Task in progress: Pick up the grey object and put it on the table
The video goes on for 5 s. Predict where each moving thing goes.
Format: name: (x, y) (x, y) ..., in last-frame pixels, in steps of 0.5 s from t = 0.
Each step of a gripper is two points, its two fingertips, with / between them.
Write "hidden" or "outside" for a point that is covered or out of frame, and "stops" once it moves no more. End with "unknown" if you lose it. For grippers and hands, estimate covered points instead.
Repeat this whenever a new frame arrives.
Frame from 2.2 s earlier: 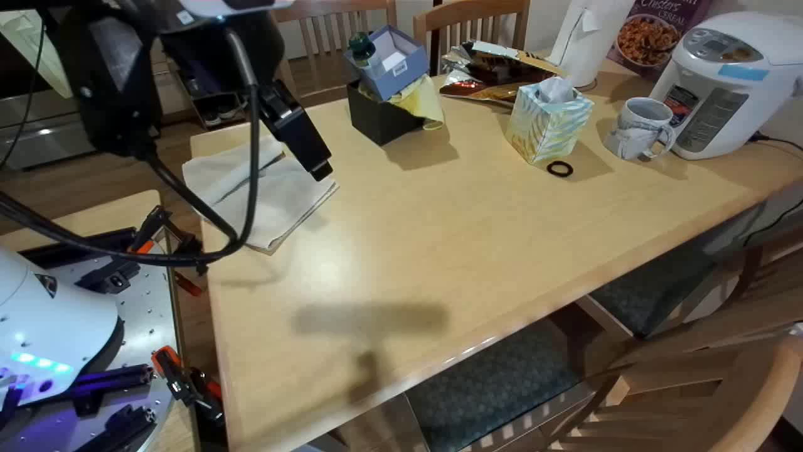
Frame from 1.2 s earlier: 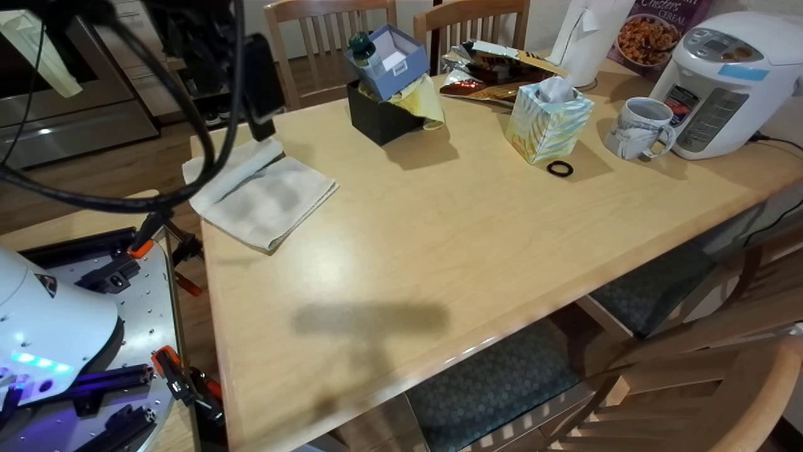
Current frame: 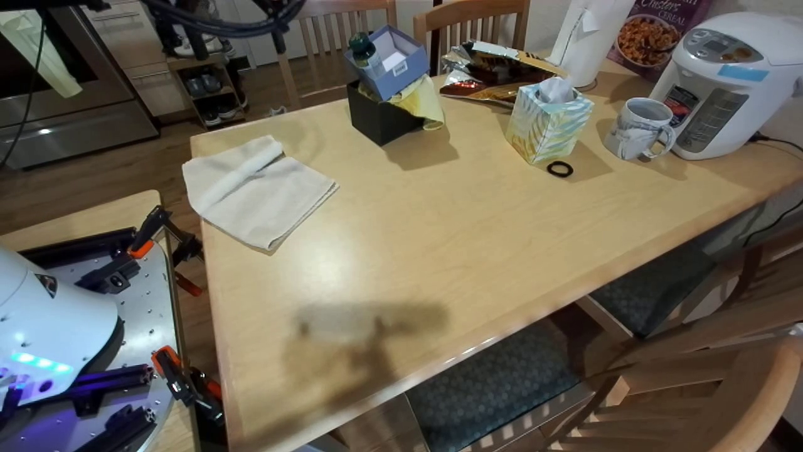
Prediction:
gripper: (279, 52)/(208, 59) (292, 25)/(223, 43) outside/(285, 7) outside/(281, 16) (324, 15)/(281, 36) (343, 18)/(302, 43) (355, 33)/(315, 57) (363, 56)/(329, 79) (364, 53)/(330, 77) (364, 49)/(330, 73) (355, 23)/(318, 51)

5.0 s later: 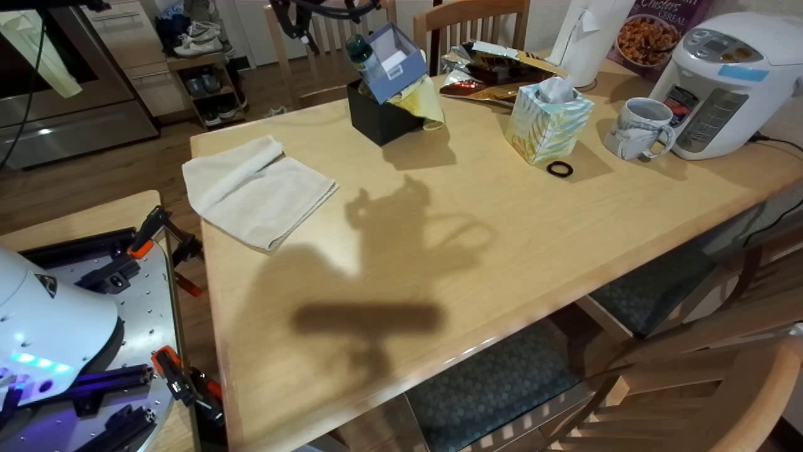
grey-blue open box: (389, 63) (389, 63) (389, 63) (389, 63) (389, 63) (389, 63) (389, 63) (388, 59) (389, 41) (382, 43) (376, 72)
dark green pill bottle: (364, 58) (364, 58) (364, 58) (364, 58) (364, 58) (364, 58) (364, 58) (365, 54) (367, 36) (362, 28) (357, 53)
gripper: (355, 23)/(318, 51) (351, 41)/(314, 65) (353, 52)/(318, 75) (363, 57)/(329, 82) (372, 57)/(339, 83) (381, 74)/(349, 98) (378, 88)/(361, 99) (373, 88)/(373, 88) (372, 69)/(371, 69) (361, 64)/(361, 64) (334, 82)/(333, 82)

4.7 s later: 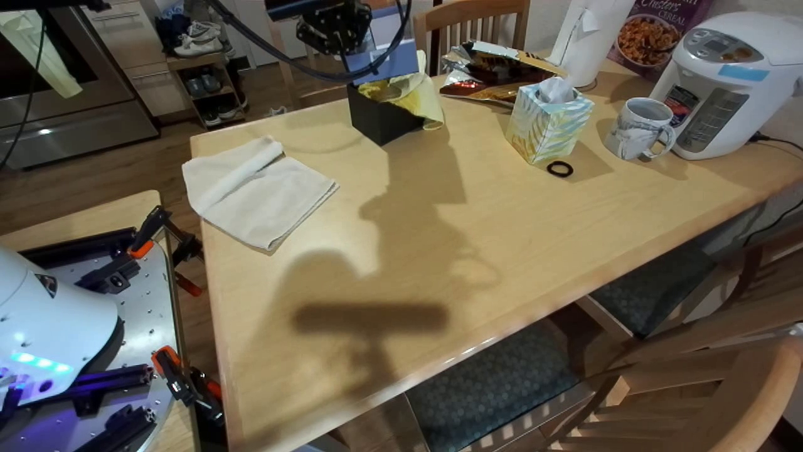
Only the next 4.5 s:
grey-blue open box: (379, 46) (375, 85) (370, 124) (384, 149) (391, 165) (381, 177) stops
dark green pill bottle: (359, 26) (356, 66) (353, 105) (365, 128) (373, 146) (367, 159) stops
gripper: (351, 68)/(350, 69) (330, 93)/(329, 92) (325, 129)/(324, 129) (338, 148)/(338, 148) (346, 165)/(345, 165) (340, 172)/(340, 171) (346, 165)/(341, 159) (356, 150)/(337, 133) (329, 97)/(288, 83) (292, 86)/(243, 74)

